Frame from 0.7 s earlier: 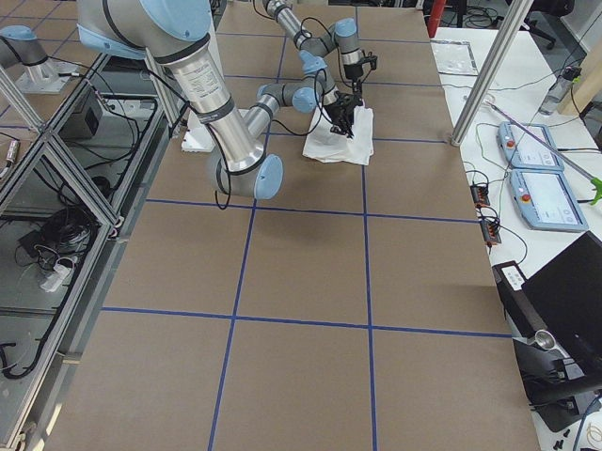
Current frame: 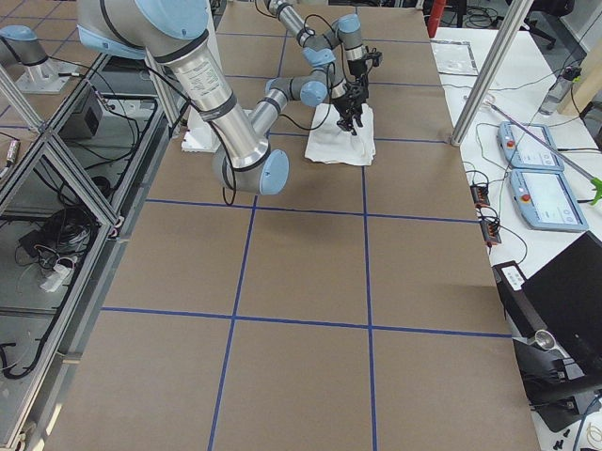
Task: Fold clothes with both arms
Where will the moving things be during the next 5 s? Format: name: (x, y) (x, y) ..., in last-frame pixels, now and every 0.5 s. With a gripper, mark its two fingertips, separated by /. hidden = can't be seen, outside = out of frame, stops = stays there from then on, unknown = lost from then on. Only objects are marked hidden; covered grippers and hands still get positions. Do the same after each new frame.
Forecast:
robot's left gripper: (365, 101)/(363, 105) (372, 86)/(365, 94) (372, 85)/(365, 93) (372, 84)/(364, 92) (368, 87)/(362, 95) (355, 104)/(350, 112) (369, 109)/(367, 119) (397, 91)/(397, 103) (396, 86)/(394, 98) (383, 51)/(376, 62) outside/(365, 9)
robot's right gripper: (360, 130)/(356, 136) (351, 120)/(341, 134) (352, 130)/(344, 144) (385, 145)/(378, 158) (409, 141)/(403, 155) (406, 135)/(400, 150) (405, 136)/(400, 151) (404, 139)/(399, 154) (400, 139)/(395, 155) (395, 158)/(397, 177) (379, 204)/(387, 228)

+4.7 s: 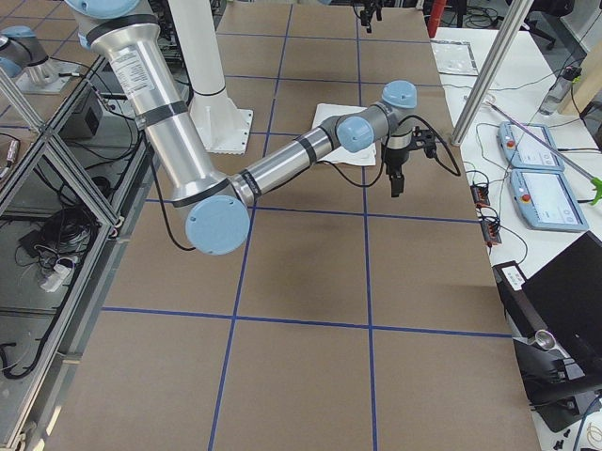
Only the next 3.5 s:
robot's left gripper: (379, 25)/(369, 36) outside outside outside stops
robot's right gripper: (390, 174)/(395, 195) (364, 234)/(371, 262) (324, 279)/(323, 311) (310, 283)/(308, 315) (308, 283)/(306, 315) stops

